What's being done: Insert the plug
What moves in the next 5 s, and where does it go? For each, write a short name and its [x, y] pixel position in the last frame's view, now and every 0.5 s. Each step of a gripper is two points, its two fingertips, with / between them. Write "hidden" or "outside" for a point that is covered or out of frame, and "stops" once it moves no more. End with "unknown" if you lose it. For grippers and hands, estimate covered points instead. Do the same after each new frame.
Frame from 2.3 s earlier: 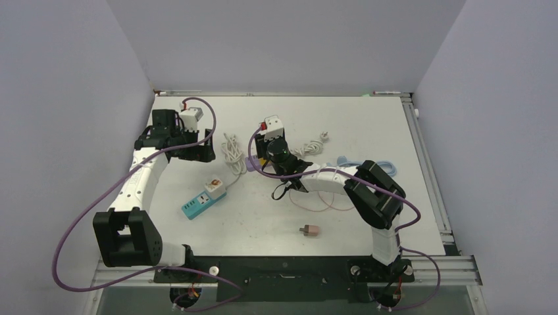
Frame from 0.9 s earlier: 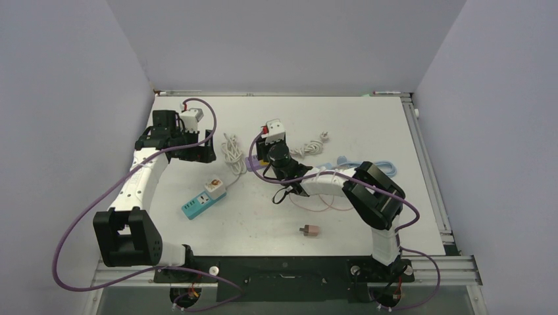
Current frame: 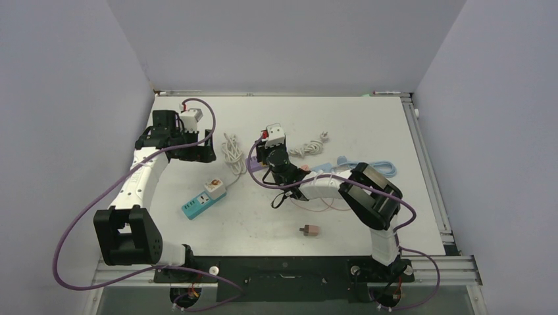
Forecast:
robot's left gripper: [192, 155]/[215, 157] [192, 155]/[215, 157] [205, 130]/[226, 133] [243, 122]/[259, 126] [253, 134]/[264, 138] [257, 138]/[262, 141] [254, 126]/[262, 129] [254, 133]/[261, 135] [257, 135]/[263, 138] stops

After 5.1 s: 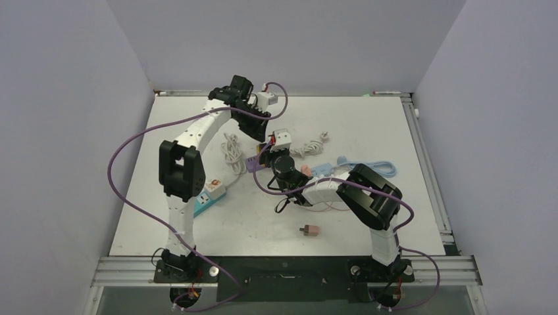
robot's left gripper: [259, 138]/[264, 141] [258, 139]/[263, 143] [254, 130]/[260, 135] [259, 140]/[264, 144] [255, 138]/[262, 144] [242, 126]/[255, 134] [240, 131]/[253, 138] [240, 131]/[252, 138] [236, 135]/[246, 144] [242, 129]/[250, 150] [253, 127]/[259, 139]
robot's right gripper: [261, 146]/[273, 143] [261, 146]/[273, 143] [260, 148]/[272, 145] [260, 150]/[272, 146] [261, 147]/[273, 144] [262, 145]/[273, 142] [262, 143]/[273, 140] [259, 140]/[271, 136] [268, 133]/[278, 130] [253, 133]/[262, 131] [249, 133]/[258, 132]

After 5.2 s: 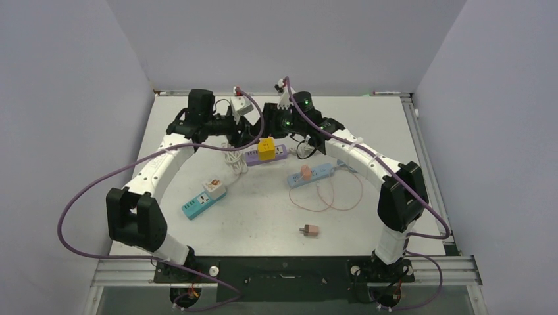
yellow cube adapter: [266, 148] [266, 148] [266, 148] [266, 148] [267, 151] [269, 158] [270, 162] [270, 162] [270, 162] [269, 160] [265, 162]
white charger plug: [261, 133] [261, 132] [260, 133] [259, 135] [254, 134] [252, 136] [247, 133] [236, 123] [233, 121] [228, 118] [224, 117]
robot's left gripper: [255, 129]/[260, 140] [260, 133]/[262, 137] [262, 134]/[264, 138] [257, 138]/[259, 141] [247, 134]/[248, 138] [246, 136]/[248, 140] [247, 138]/[249, 142] [232, 124]/[234, 127] [232, 124]/[234, 127] [227, 122]/[229, 124] [222, 119]/[224, 121]
robot's right gripper: [250, 133]/[259, 132] [252, 129]/[265, 130] [265, 125]/[279, 126] [276, 113]/[295, 113] [257, 130]/[274, 127] [272, 150]/[286, 147] [273, 144]/[293, 141] [266, 134]/[290, 131] [257, 161]/[282, 154] [259, 163]/[278, 157] [254, 147]/[269, 141]

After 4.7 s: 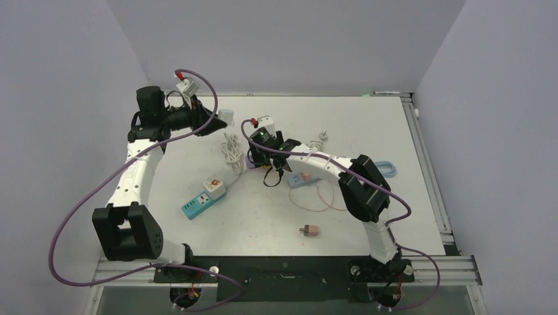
purple power strip: [266, 159] [263, 170] [263, 193] [261, 209] [261, 210] [262, 207] stops
yellow cube adapter: [269, 160] [265, 169] [266, 190] [264, 205] [262, 207] [262, 203] stops
white charger plug: [226, 117] [223, 118] [222, 121] [221, 124] [221, 126] [230, 147] [240, 168] [241, 168] [242, 166] [242, 157] [240, 153]
bundled white power cord: [314, 145] [305, 151] [297, 158] [289, 163] [289, 163] [289, 169] [289, 175] stops
robot's left gripper: [224, 119]/[226, 122] [221, 119]/[224, 122] [222, 122]/[224, 125] [220, 128]/[222, 131] [219, 128]/[221, 132] [220, 137]/[222, 141] [236, 169]/[238, 176] [239, 164]/[242, 170] [242, 160]/[245, 166] [237, 151]/[240, 156] [234, 151]/[237, 156]
robot's right gripper: [261, 158]/[276, 154] [257, 149]/[271, 142] [269, 176]/[280, 165] [255, 209]/[265, 196] [253, 208]/[264, 195] [255, 199]/[273, 181] [252, 167]/[274, 153] [242, 170]/[262, 160] [236, 162]/[257, 160] [242, 150]/[258, 155] [239, 148]/[248, 153]

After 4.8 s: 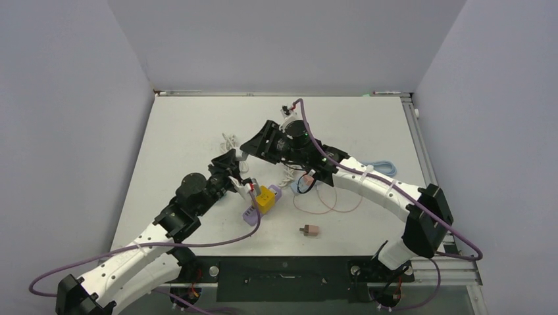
white charger plug: [242, 155] [237, 150] [237, 150] [238, 150] [245, 150] [271, 164] [281, 175] [273, 179] [280, 190] [293, 200] [292, 199]
robot's left gripper: [235, 151]/[238, 156] [231, 147]/[234, 152] [231, 147]/[233, 151] [234, 145]/[236, 150] [233, 143]/[238, 153] [227, 155]/[242, 181] [238, 150]/[248, 177] [236, 155]/[246, 184] [241, 189]/[240, 205] [241, 211]/[239, 216] [246, 217]/[245, 219]
robot's right gripper: [241, 148]/[250, 152] [239, 147]/[241, 149] [238, 148]/[244, 152] [238, 146]/[246, 153] [241, 145]/[245, 149] [268, 151]/[276, 153] [275, 169]/[284, 171] [272, 175]/[279, 179] [282, 193]/[291, 194] [289, 198]/[297, 199] [287, 197]/[296, 197]

